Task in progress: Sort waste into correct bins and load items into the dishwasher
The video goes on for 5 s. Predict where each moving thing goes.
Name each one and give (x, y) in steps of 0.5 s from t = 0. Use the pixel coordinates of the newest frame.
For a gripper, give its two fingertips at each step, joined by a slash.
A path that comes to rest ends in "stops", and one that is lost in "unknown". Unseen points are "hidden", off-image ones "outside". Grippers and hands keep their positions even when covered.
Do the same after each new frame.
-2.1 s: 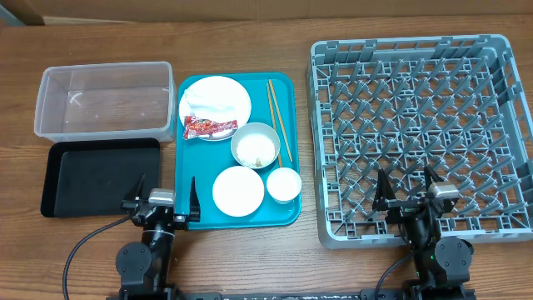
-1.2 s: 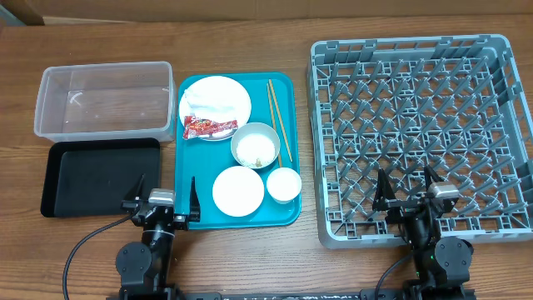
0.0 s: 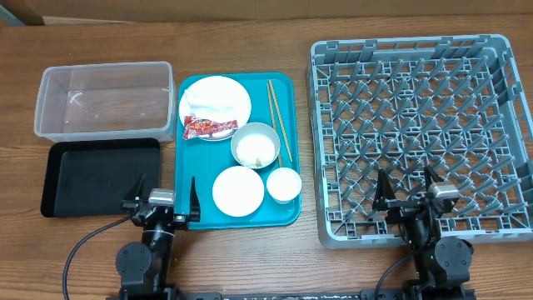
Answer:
robot's left gripper: (146, 174)/(192, 178) (146, 174)/(192, 178) (146, 174)/(192, 178) (146, 174)/(192, 178) (146, 174)/(192, 178) (149, 172)/(195, 178) (145, 154)/(196, 167) (163, 95)/(207, 104) (195, 101)/(230, 95) (203, 127)/(235, 108) (214, 126)/(226, 119)
robot's right gripper: (381, 174)/(422, 174) (381, 174)/(422, 174) (381, 174)/(422, 174) (381, 174)/(422, 174) (381, 174)/(422, 174) (382, 173)/(422, 174) (391, 168)/(435, 167) (395, 149)/(441, 152) (385, 137)/(431, 142) (381, 143)/(425, 149) (379, 145)/(423, 151)

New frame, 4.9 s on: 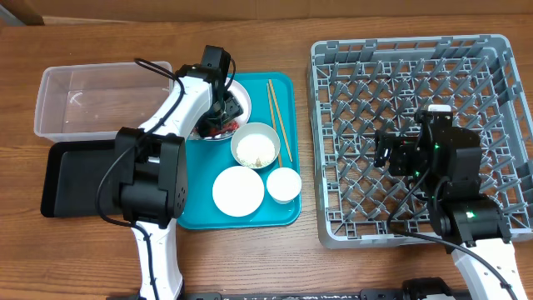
red snack wrapper: (215, 127) (217, 123) (171, 80) (127, 95) (126, 123) (129, 123) stops
white paper napkin: hidden hidden (191, 105) hidden (134, 111) stops
white paper napkin: hidden hidden (210, 96) (210, 96) (210, 96) (210, 96) (209, 96) (208, 98) (144, 88) (130, 101) (130, 105)
robot's left gripper: (209, 130)/(233, 115) (220, 117)/(220, 116) (169, 72)/(169, 72) (128, 91)/(143, 81) (136, 69)/(173, 54) (206, 95)/(238, 97) (208, 103)/(237, 104) (222, 108)/(222, 108) (152, 59)/(152, 59) (131, 91)/(153, 79) (155, 65)/(183, 57)
robot's right gripper: (379, 145)/(423, 150) (379, 147)/(423, 152) (379, 147)/(423, 153) (379, 147)/(423, 153) (379, 147)/(422, 153) (375, 150)/(418, 156) (375, 150)/(418, 156) (375, 150)/(418, 156) (375, 150)/(418, 156) (375, 146)/(417, 152) (371, 144)/(412, 150)

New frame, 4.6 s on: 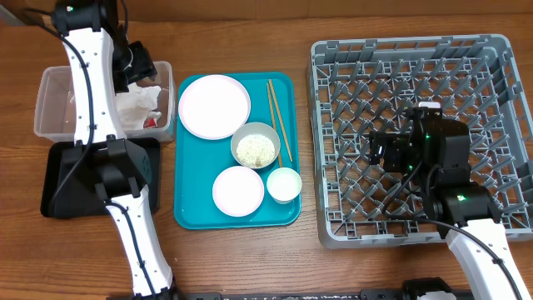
grey bowl: (256, 146) (256, 146) (256, 146) (256, 146) (256, 146) (256, 146) (253, 140) (248, 131) (210, 133) (139, 150) (127, 158)
white rice: (256, 150) (256, 150) (256, 150) (256, 150) (256, 150) (256, 150) (252, 144) (247, 135) (210, 137) (138, 156) (124, 171)
robot's left gripper: (132, 90)/(154, 79) (173, 73)/(201, 68) (225, 122)/(248, 123) (246, 132)/(262, 134) (259, 133)/(276, 138) (270, 145)/(284, 152) (271, 152)/(274, 153) (264, 148)/(265, 148) (235, 121)/(235, 121) (164, 153)/(164, 153) (130, 159)/(130, 159)

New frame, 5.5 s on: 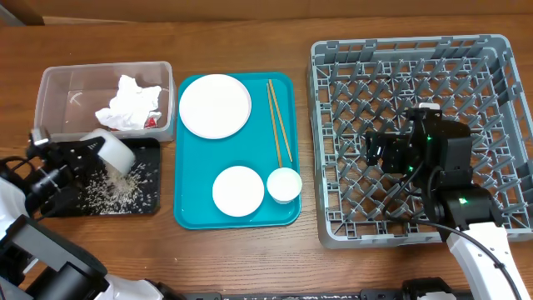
grey bowl: (110, 152) (100, 149) (101, 148) (123, 138) (178, 116) (191, 131) (198, 149) (202, 157) stops
white cup: (284, 185) (284, 185) (284, 185) (284, 185) (284, 185) (284, 185) (284, 185) (284, 184) (284, 176) (288, 146) (289, 123)
robot's left gripper: (103, 141)/(103, 141) (89, 139)/(89, 138) (89, 135)/(89, 135) (108, 125)/(108, 125) (193, 105)/(193, 105) (228, 154)/(228, 154) (233, 131)/(254, 136) (270, 158)/(287, 170) (270, 176)/(271, 176) (274, 137)/(274, 137) (279, 118)/(279, 118)
robot's right gripper: (370, 146)/(411, 152) (370, 146)/(410, 152) (370, 146)/(410, 152) (370, 146)/(411, 152) (370, 146)/(411, 152) (370, 146)/(411, 152) (368, 147)/(409, 154) (366, 148)/(406, 154) (363, 143)/(399, 150) (312, 130)/(331, 129) (284, 131)/(293, 124)

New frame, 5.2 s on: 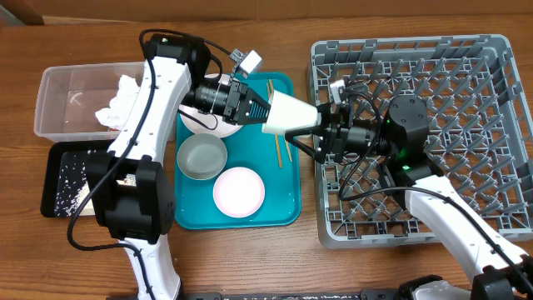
white cup: (289, 114) (288, 112) (294, 111) (329, 111) (351, 158) (357, 197) (351, 202) stops
small pink bowl: (238, 192) (238, 192) (238, 192) (238, 192) (238, 192) (238, 192) (238, 192) (238, 192) (247, 176) (271, 137) (336, 70)
robot's left gripper: (280, 116)/(280, 116) (281, 115)/(281, 115) (278, 117)/(282, 115) (238, 101)/(256, 100) (196, 70)/(235, 71) (186, 69)/(226, 71) (185, 70)/(225, 73) (158, 47)/(203, 48) (146, 50)/(192, 51) stops
robot's right gripper: (282, 131)/(289, 123) (289, 121)/(296, 113) (291, 118)/(296, 112) (336, 110)/(345, 117) (365, 175)/(389, 182) (367, 209)/(394, 213) (354, 203)/(389, 209) (290, 162)/(322, 162) (275, 188)/(282, 187) (293, 176)/(293, 176) (382, 57)/(382, 57)

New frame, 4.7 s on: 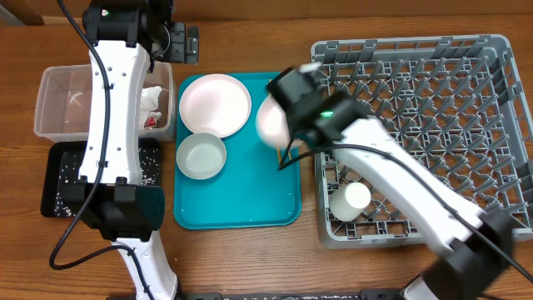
small pink bowl: (280, 122) (374, 36) (371, 56) (358, 58) (361, 53) (361, 54) (363, 52) (367, 44) (372, 37) (366, 53) (353, 64)
robot's right gripper: (325, 127)/(325, 127) (394, 52)/(394, 52) (390, 64)/(390, 64) (365, 78)/(375, 74) (333, 101)/(358, 91) (402, 59)/(424, 72) (376, 60)/(393, 71) (378, 77)/(378, 77) (411, 58)/(411, 58) (386, 55)/(386, 55) (371, 67)/(371, 67)

